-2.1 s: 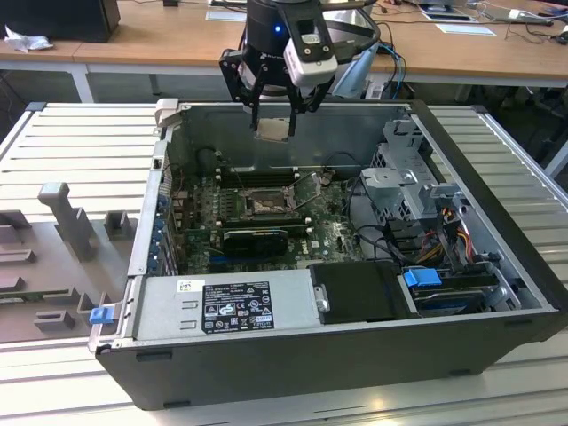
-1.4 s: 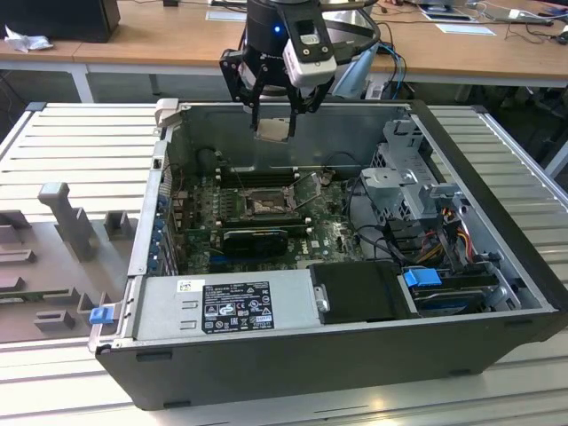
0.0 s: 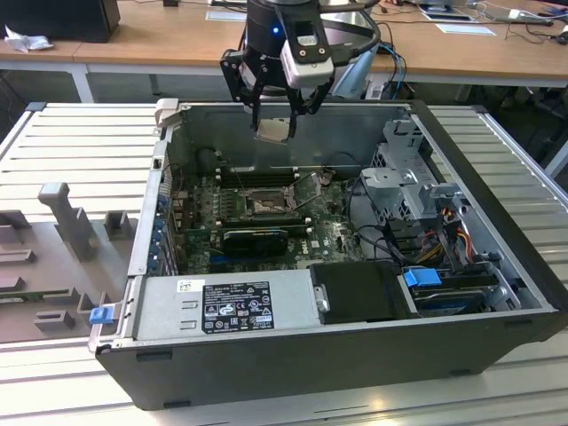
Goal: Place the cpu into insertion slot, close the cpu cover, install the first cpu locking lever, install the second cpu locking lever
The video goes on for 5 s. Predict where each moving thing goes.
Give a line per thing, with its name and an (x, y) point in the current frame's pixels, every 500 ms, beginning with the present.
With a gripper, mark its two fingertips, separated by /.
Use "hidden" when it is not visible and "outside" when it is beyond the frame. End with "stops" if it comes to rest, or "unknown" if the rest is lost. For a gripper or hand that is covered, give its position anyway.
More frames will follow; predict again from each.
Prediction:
silver square cpu: (272, 130) (272, 132) (272, 134) (272, 137) (272, 139) stops
gripper: (289, 135)/(259, 129) (289, 135)/(259, 130) (290, 138)/(260, 131) (289, 142)/(260, 135) (289, 144)/(261, 136) stops

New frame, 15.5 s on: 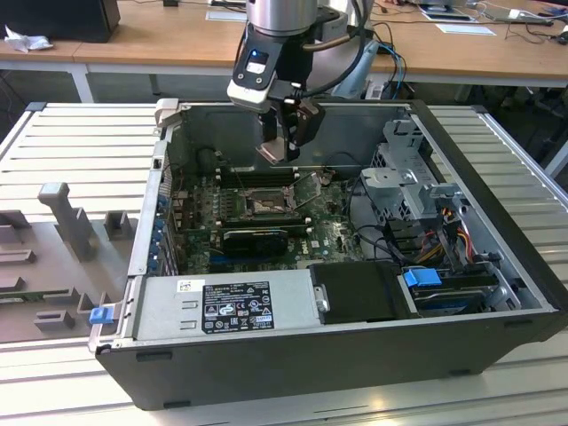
silver square cpu: (274, 150) (275, 154) (275, 159) (275, 163) (276, 168) (276, 172) (277, 176) (276, 179) (275, 182) (272, 187) (269, 191)
gripper: (289, 160)/(271, 144) (289, 166)/(272, 149) (288, 171)/(274, 154) (287, 176)/(274, 159) (286, 180)/(275, 162) (284, 185)/(277, 166) (283, 190)/(279, 171) (282, 194)/(279, 175) (279, 195)/(276, 177) (273, 201)/(270, 182) (272, 204)/(270, 186)

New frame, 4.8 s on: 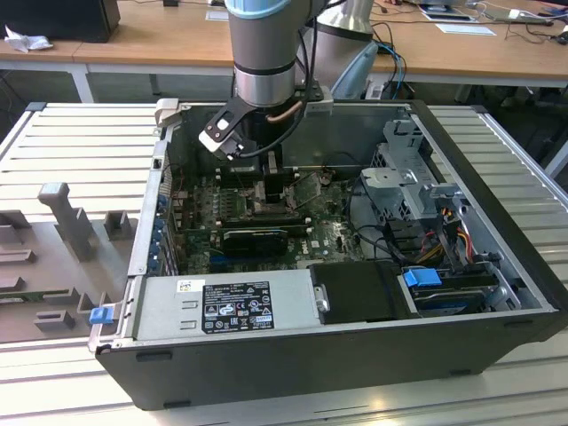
metal cpu socket cover: (304, 190) (304, 190) (304, 190) (304, 190) (304, 190) (304, 190) (291, 192) (274, 195) stops

